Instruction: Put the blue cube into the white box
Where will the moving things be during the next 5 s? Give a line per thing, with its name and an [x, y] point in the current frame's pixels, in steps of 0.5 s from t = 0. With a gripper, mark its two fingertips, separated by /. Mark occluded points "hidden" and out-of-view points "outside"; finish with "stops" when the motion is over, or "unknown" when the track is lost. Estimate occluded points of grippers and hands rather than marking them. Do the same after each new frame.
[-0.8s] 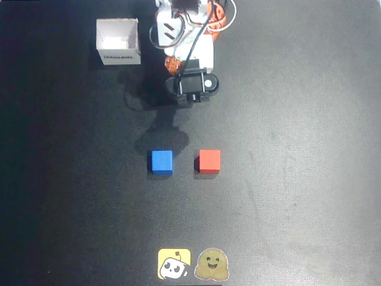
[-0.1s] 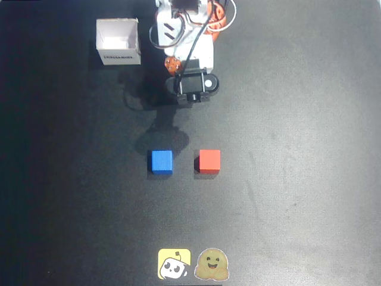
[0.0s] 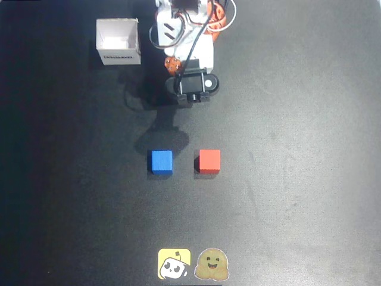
blue cube: [162, 162] [162, 162] [162, 162] hidden [162, 162] [167, 163] [157, 137] [125, 75] [117, 48] [116, 33] [121, 36]
gripper: [188, 102]/[188, 102] [187, 100]/[187, 100] [173, 132]/[173, 132] [166, 150]/[168, 134] [175, 167]/[177, 149] [172, 179]/[174, 168] [159, 157]/[163, 146] [116, 80]/[127, 73] [105, 45]/[117, 39] [105, 39]/[117, 34] [108, 39]/[125, 30]

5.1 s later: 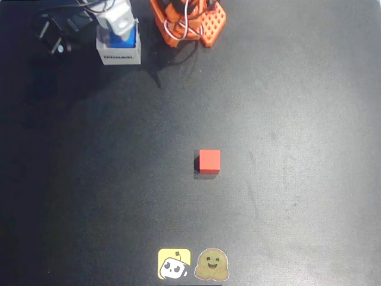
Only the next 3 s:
gripper: [108, 39]/[129, 28] [95, 61]/[96, 61] [185, 125]/[185, 124] [192, 102]/[192, 102] [192, 116]/[192, 116] [192, 103]/[192, 103] [192, 103]/[192, 103]

